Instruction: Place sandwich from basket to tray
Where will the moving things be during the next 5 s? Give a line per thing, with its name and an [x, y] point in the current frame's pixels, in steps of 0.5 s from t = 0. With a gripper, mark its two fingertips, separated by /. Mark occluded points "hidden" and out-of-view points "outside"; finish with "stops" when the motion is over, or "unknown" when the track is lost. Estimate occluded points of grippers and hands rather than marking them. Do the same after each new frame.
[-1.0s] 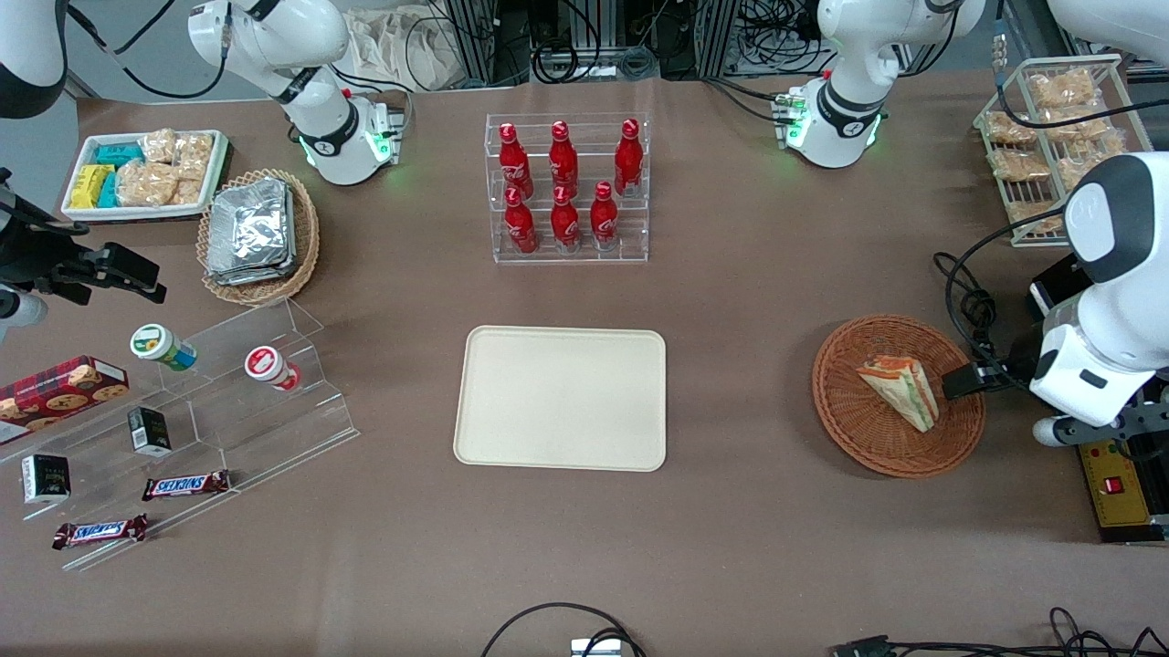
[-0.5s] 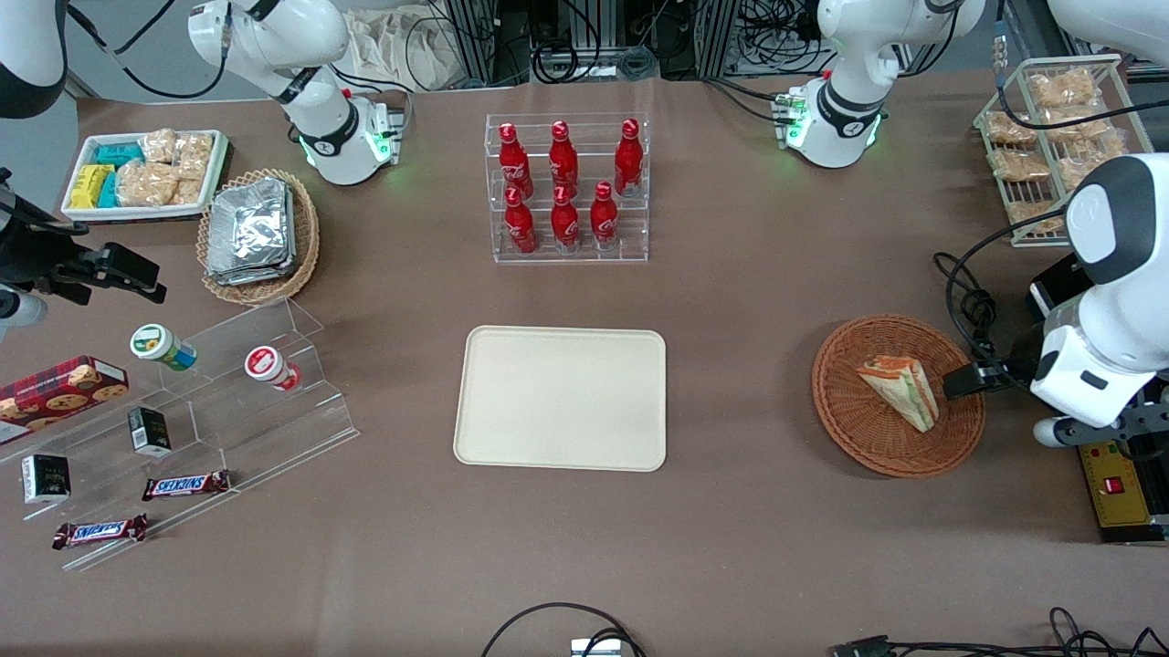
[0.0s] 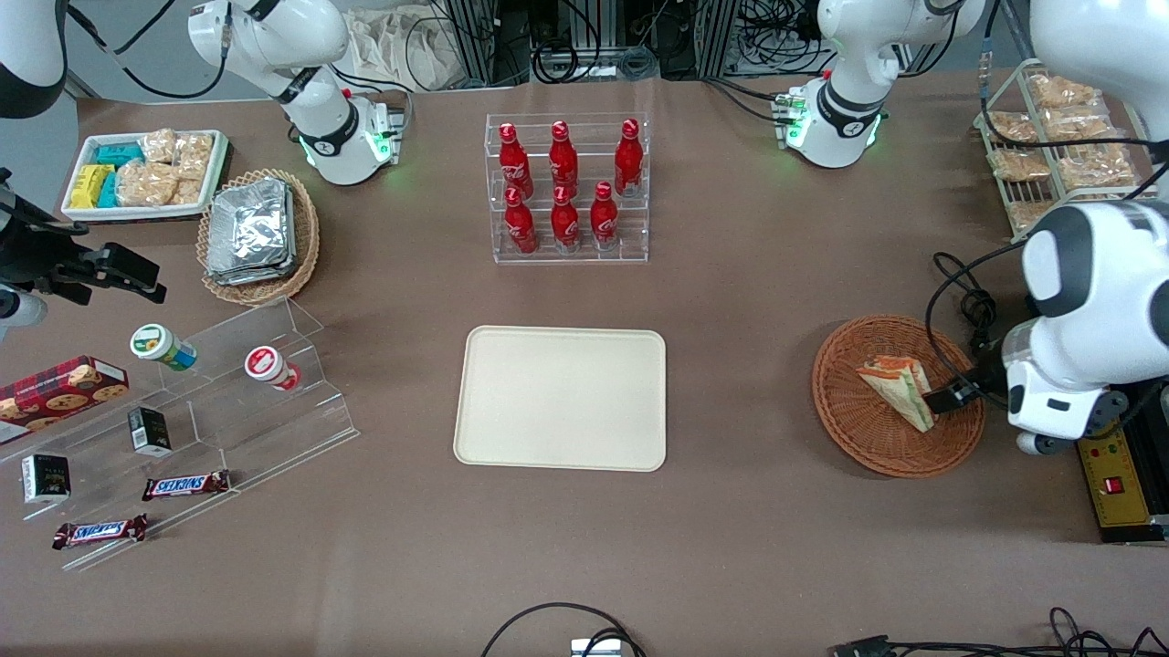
wrapped triangular sandwich: [900, 391] [900, 391] [900, 391] [900, 392] [880, 388] [786, 375] [665, 381] [617, 395] [608, 409] stops
gripper: [931, 398]/[981, 369] [900, 406]/[932, 370] [889, 393]/[920, 357] [895, 389]/[907, 372] [887, 376]/[897, 365] [781, 341]/[791, 339] [648, 340]/[657, 340] [609, 362]/[618, 362] [608, 386]/[615, 386] [608, 390]/[620, 389] [594, 390]/[639, 388]

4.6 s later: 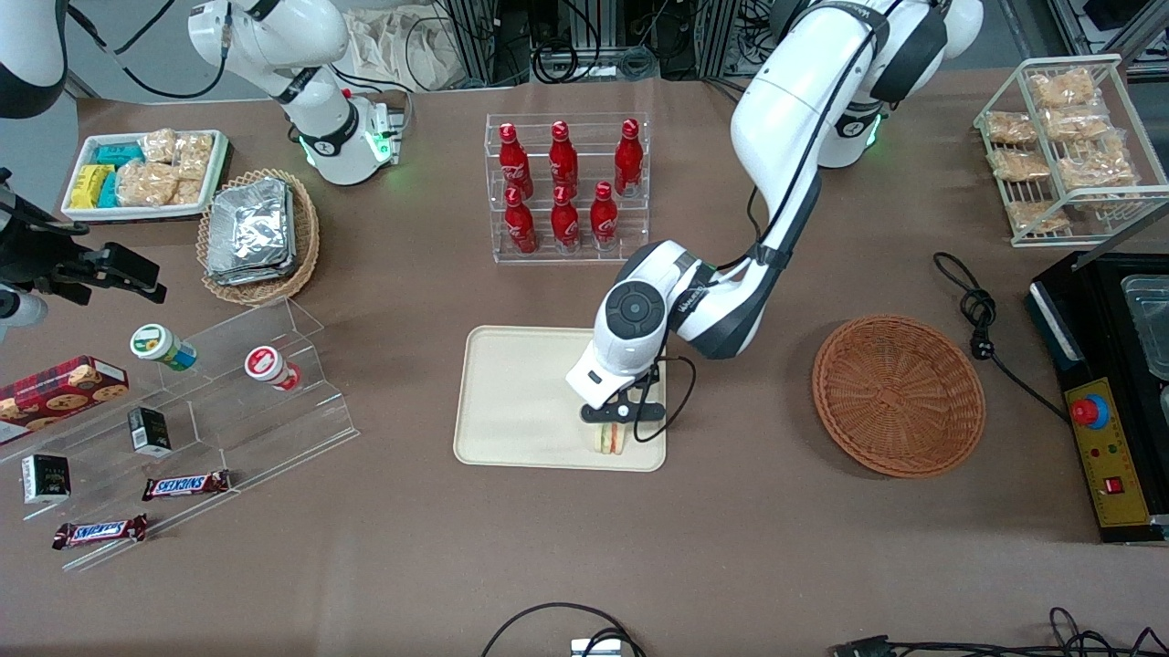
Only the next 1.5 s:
gripper: [606, 390]/[623, 390] [598, 387]/[649, 385] [685, 359]/[740, 348] [811, 340]/[870, 326]

